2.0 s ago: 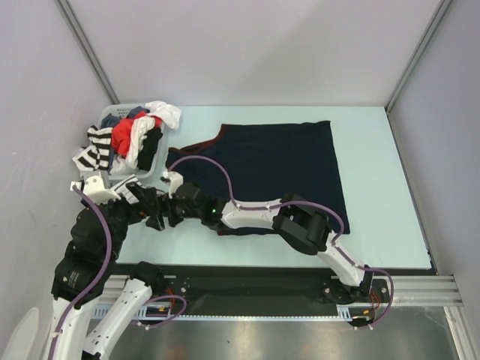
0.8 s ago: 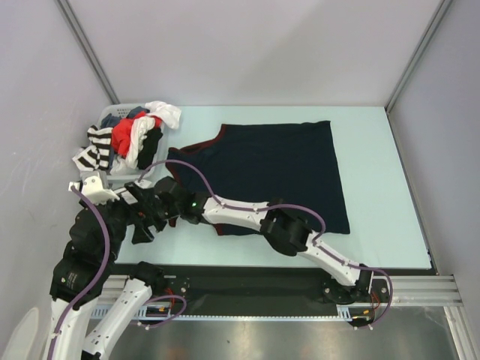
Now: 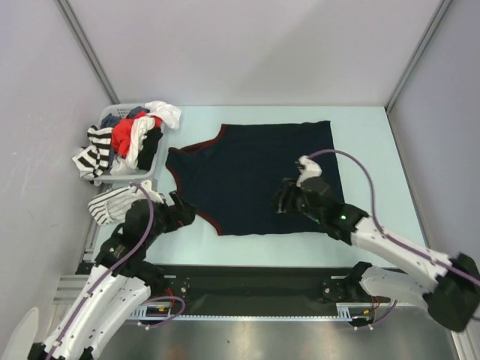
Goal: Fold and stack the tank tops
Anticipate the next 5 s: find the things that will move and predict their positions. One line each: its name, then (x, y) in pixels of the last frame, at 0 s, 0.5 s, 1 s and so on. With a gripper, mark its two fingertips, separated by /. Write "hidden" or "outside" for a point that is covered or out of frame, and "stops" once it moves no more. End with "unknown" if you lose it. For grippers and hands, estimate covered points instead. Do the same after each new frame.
robot's left gripper: (174, 215)/(196, 208) (202, 230)/(222, 226) (209, 232)/(228, 227) (207, 232)/(227, 227) (210, 235)/(227, 231) (220, 231)/(230, 229) (220, 233)/(220, 233) (219, 229)/(219, 229) (218, 217)/(218, 217) (220, 200)/(220, 200) (220, 191)/(220, 191)
robot's right gripper: (270, 200)/(282, 200) (341, 220)/(345, 224) (343, 225)/(351, 238) (345, 226)/(349, 234) (348, 228)/(348, 228) (347, 230)/(347, 230) (350, 227)/(350, 227) (353, 225)/(353, 225) (349, 205)/(349, 205) (346, 191)/(346, 191) (343, 182)/(343, 182)

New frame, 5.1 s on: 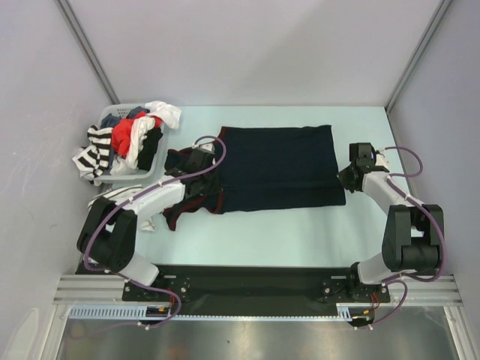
navy tank top with red trim: (261, 171) (260, 169) (260, 169) (260, 169) (260, 169) (261, 169) (267, 171) (285, 177) stops
robot's left gripper: (220, 189)/(220, 189) (222, 183)/(222, 183) (221, 181)/(221, 181) (210, 180)/(230, 177) (201, 173)/(224, 170) (201, 183)/(224, 182) (198, 188)/(220, 186) (198, 197)/(221, 196) (176, 195)/(197, 186) (150, 193)/(168, 178) (136, 188)/(158, 174)
robot's right gripper: (342, 181)/(342, 181) (341, 174)/(341, 174) (339, 170)/(339, 170) (334, 163)/(347, 179) (341, 182)/(350, 192) (337, 193)/(344, 204) (354, 200)/(354, 200) (375, 196)/(381, 211) (330, 175)/(345, 184) (233, 216)/(244, 210) (190, 237)/(199, 223)

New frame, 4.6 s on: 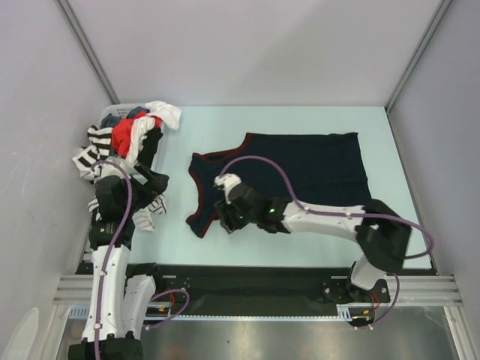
robot's left gripper: (148, 192)/(166, 177) (132, 188)/(154, 174) (127, 186)/(150, 172) (128, 186)/(151, 172) (128, 186)/(151, 172) (130, 187)/(153, 173) stops
robot's right gripper: (221, 224)/(232, 216) (188, 238)/(196, 226) (199, 240)/(204, 232) (199, 242)/(204, 237) (200, 234)/(200, 234) (204, 228)/(204, 228) (193, 206)/(193, 206) (191, 204)/(191, 204) (187, 199)/(187, 199) (179, 214)/(179, 214) (178, 197)/(178, 197)

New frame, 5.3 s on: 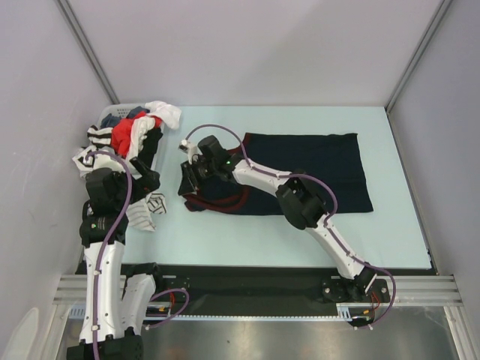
robot's left gripper: (133, 186)/(157, 174) (136, 188)/(159, 175) (162, 190)/(185, 181) (171, 205)/(192, 193) (172, 203)/(190, 192) (173, 206)/(188, 197) (174, 205)/(192, 195) (180, 206)/(195, 199) (184, 200)/(184, 200) (172, 210)/(178, 206) (158, 214)/(178, 199)
robot's right gripper: (179, 195)/(181, 194) (186, 194)/(196, 188) (215, 173)/(223, 169) (241, 181)/(250, 178) (246, 191)/(248, 190) (252, 183)/(252, 183) (255, 180)/(256, 180) (254, 180)/(254, 180) (249, 184)/(249, 184) (233, 191)/(238, 189) (234, 193)/(252, 186)

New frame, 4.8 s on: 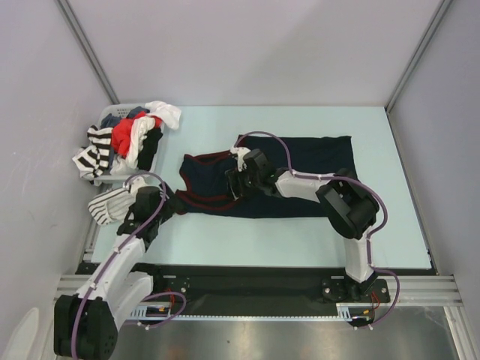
robot's left gripper: (159, 215)/(179, 200) (157, 196)/(178, 182) (199, 153)/(217, 145) (229, 138)/(246, 131) (238, 130)/(251, 124) (237, 141)/(247, 137) (240, 133)/(246, 131) (240, 136)/(245, 134) (242, 132)/(242, 132) (242, 130)/(242, 130) (242, 128)/(242, 128)
robot's right gripper: (228, 194)/(242, 188) (248, 168)/(265, 165) (318, 136)/(329, 141) (345, 136)/(355, 145) (343, 133)/(352, 140) (343, 133)/(351, 139) (343, 134)/(348, 138) (345, 135)/(349, 138) (347, 138)/(347, 138) (350, 133)/(350, 133) (349, 133)/(349, 133)

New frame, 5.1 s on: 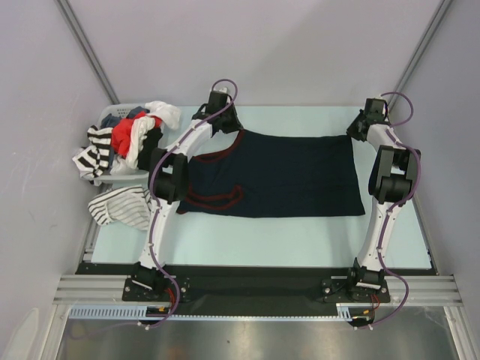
navy tank top with red trim: (275, 177) (275, 177) (275, 177) (274, 178) (273, 181) (272, 185) stops
robot's left gripper: (242, 128)/(242, 128) (242, 129)/(242, 129) (242, 128)/(242, 128) (238, 135)/(238, 135) (236, 146)/(236, 146) (237, 159)/(237, 159) (236, 169)/(236, 169) (237, 177)/(237, 177) (235, 183)/(236, 183) (218, 180)/(237, 177) (192, 174)/(217, 168)
robot's right gripper: (349, 133)/(350, 134) (350, 134)/(350, 134) (350, 134)/(350, 134) (352, 137)/(352, 137) (356, 143)/(356, 143) (359, 157)/(359, 157) (360, 165)/(360, 165) (363, 170)/(363, 170) (361, 179)/(362, 180) (364, 168)/(375, 182) (360, 164)/(370, 176)

